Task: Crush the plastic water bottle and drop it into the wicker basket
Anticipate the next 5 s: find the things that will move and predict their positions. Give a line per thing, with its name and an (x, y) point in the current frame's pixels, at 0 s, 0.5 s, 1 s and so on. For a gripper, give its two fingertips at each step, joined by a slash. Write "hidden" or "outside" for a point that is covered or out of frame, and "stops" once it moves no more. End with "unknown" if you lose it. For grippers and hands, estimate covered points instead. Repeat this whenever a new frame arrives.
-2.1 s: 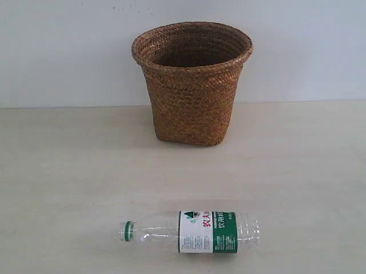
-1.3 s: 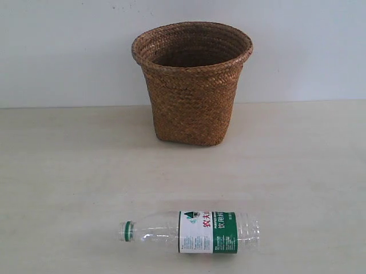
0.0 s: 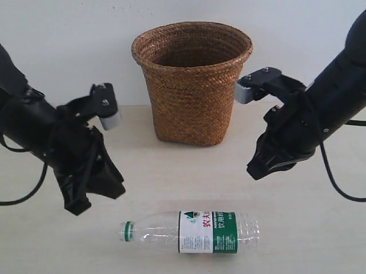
clear plastic water bottle: (190, 232) (190, 232) (192, 231) (194, 228) (194, 228) (193, 229) (194, 226) (196, 223) (194, 224) (193, 226) (196, 221)
robot's left gripper: (121, 185)/(122, 196) (140, 201)/(134, 245) (144, 210)/(138, 252) (143, 225)/(140, 244) (142, 227)/(140, 246) (145, 230)/(143, 248) (145, 233)/(145, 251) (143, 229)/(143, 247) (142, 229)/(141, 247) (144, 229)/(144, 246) (146, 229)/(147, 246)
robot's right gripper: (250, 175)/(250, 175) (242, 187)/(242, 187) (239, 185)/(239, 185) (227, 188)/(228, 188) (203, 217)/(203, 217) (209, 237)/(209, 237) (213, 220)/(213, 220) (190, 214)/(190, 214) (187, 233)/(187, 233) (189, 236)/(189, 236) (192, 221)/(192, 221)

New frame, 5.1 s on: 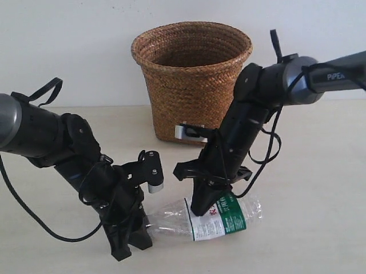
clear plastic water bottle: (196, 220) (196, 220) (195, 222) (197, 220) (196, 222) (194, 226) (197, 220) (198, 158) (202, 69) (189, 6) hidden
robot's left gripper: (146, 229)/(148, 246) (146, 231)/(148, 248) (146, 232)/(147, 249) (146, 232)/(147, 249) (146, 232)/(147, 249) (146, 232)/(147, 249) (146, 232)/(147, 249) (137, 164)/(136, 185) (143, 70)/(143, 92) outside/(152, 45) (138, 16)/(154, 58)
robot's right gripper: (193, 212)/(193, 212) (192, 202)/(192, 202) (193, 221)/(193, 221) (200, 184)/(200, 184) (225, 218)/(225, 218) (224, 232)/(224, 232) (227, 171)/(227, 171) (333, 145)/(333, 145) (301, 143)/(301, 143) (295, 140)/(295, 140) (295, 137)/(295, 137)

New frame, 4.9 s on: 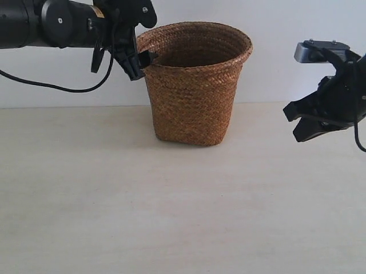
robot's left gripper: (138, 11)/(154, 54) (130, 54)/(131, 57) (80, 105)/(81, 107) (33, 151)/(35, 153) (3, 169)/(5, 171) outside outside outside outside outside outside
robot's right gripper: (295, 138)/(295, 138) (297, 129)/(297, 129) (343, 149)/(343, 149) outside outside outside outside stops

